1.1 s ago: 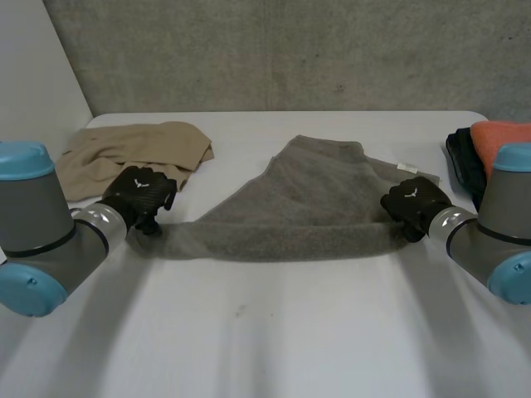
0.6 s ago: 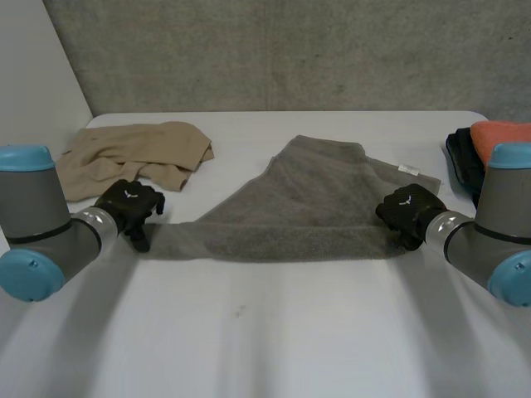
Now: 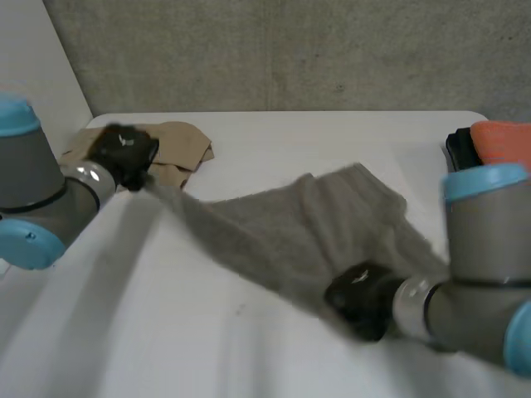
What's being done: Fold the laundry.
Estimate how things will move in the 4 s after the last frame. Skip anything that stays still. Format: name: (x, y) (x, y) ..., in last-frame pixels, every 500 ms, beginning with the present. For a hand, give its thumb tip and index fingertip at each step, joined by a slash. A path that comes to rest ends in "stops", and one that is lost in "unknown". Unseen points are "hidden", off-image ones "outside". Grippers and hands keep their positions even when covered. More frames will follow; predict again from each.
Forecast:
gray towel: (321, 243) (284, 279) (278, 239) (272, 200) (269, 185) (269, 186) (269, 187) (288, 228) (289, 113)
left robot hand: (142, 182)/(149, 170) (144, 74)/(152, 57) (141, 113)/(148, 97) (137, 153)/(144, 137) (133, 175)/(139, 160) (127, 187)/(134, 170) (121, 198)/(129, 181) (122, 214)/(134, 200) (93, 75)/(103, 68)
right robot hand: (360, 333)/(334, 309) (352, 244)/(310, 170) (352, 238)/(327, 184) (352, 233)/(344, 198) (364, 229)/(362, 206) (383, 227)/(380, 209) (402, 226)/(397, 212) (442, 222)/(429, 208) (464, 94)/(456, 82)

